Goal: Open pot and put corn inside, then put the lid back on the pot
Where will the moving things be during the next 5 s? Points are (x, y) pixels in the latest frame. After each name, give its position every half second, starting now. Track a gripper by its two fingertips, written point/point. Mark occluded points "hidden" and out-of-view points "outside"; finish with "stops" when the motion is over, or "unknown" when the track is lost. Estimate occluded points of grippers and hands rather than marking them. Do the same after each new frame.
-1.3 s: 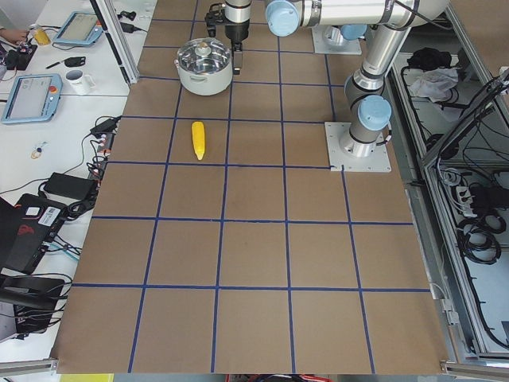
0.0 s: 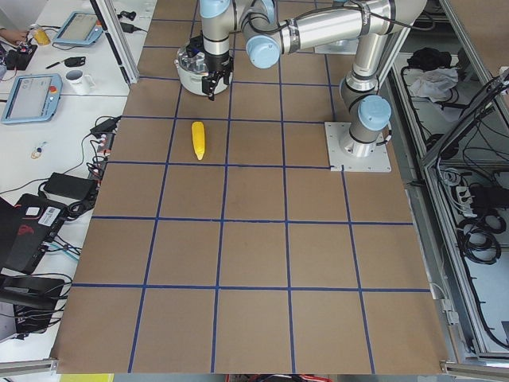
yellow corn cob: (198, 139) (198, 139) (198, 139) (198, 139) (198, 139) (198, 139) (198, 139) (197, 139) (196, 130) (195, 123) (195, 119)
glass pot lid: (204, 55) (204, 55) (204, 55) (204, 55) (204, 55) (204, 55) (204, 55) (204, 55) (204, 54) (203, 49) (202, 41)
robot's left gripper: (213, 99)/(226, 85) (199, 109)/(219, 99) (192, 117)/(213, 112) (186, 127)/(207, 124) (187, 135)/(207, 133) (189, 137)/(209, 135) (191, 141)/(210, 139) (195, 142)/(205, 141) (190, 133)/(200, 132) (191, 116)/(199, 116) (191, 116)/(199, 116)
robot's right gripper: outside outside outside outside (208, 3)/outside (194, 33)/(200, 24) (200, 46)/(203, 35) (201, 50)/(204, 39) (200, 52)/(203, 42) (199, 53)/(201, 44) (200, 53)/(201, 47)

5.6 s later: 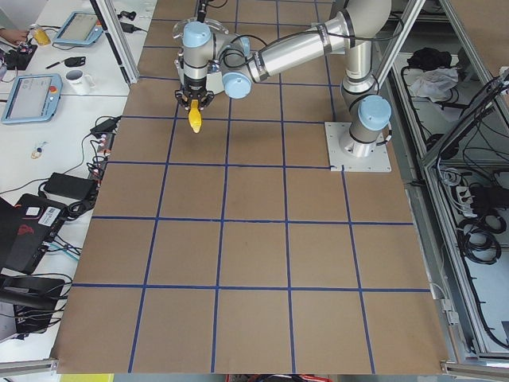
yellow corn cob: (195, 114) (198, 81) (200, 50) (202, 52) (204, 54) (204, 59) (204, 65) stops
glass pot lid: (200, 32) hidden hidden hidden hidden hidden hidden hidden hidden hidden (203, 44)
robot's left gripper: (190, 114)/(198, 114) (190, 81)/(197, 82) (195, 48)/(202, 50) (198, 43)/(205, 45) (200, 53)/(206, 54) (196, 52)/(210, 53) (196, 44)/(213, 45) (191, 59)/(209, 55) (195, 70)/(209, 59) (214, 69)/(220, 53) (224, 69)/(227, 52)
robot's right gripper: (197, 31)/(198, 25) outside outside outside outside outside outside outside outside (204, 22)/(206, 16) (199, 39)/(203, 34)

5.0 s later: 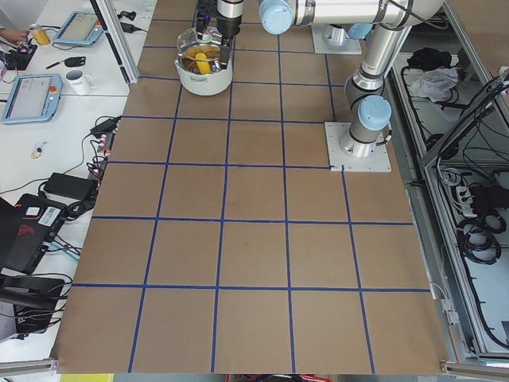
glass pot lid: (203, 44) (203, 49) (204, 52) stops
robot's right gripper: (199, 39)/(203, 33) (200, 46)/(204, 40) (201, 48)/(205, 43) (200, 50)/(204, 45) (199, 50)/(203, 45) (199, 50)/(203, 45) (198, 51)/(202, 46) stops

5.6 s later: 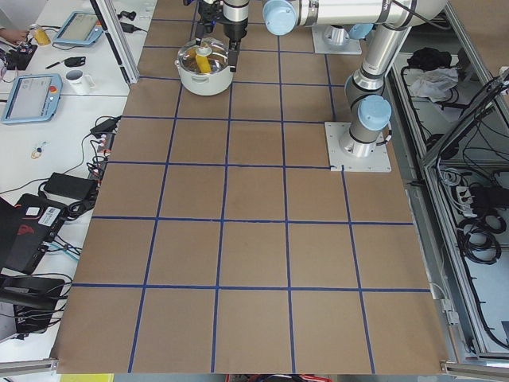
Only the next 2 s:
robot's right gripper: (197, 46)/(204, 37) (214, 11)/(220, 0) outside outside outside

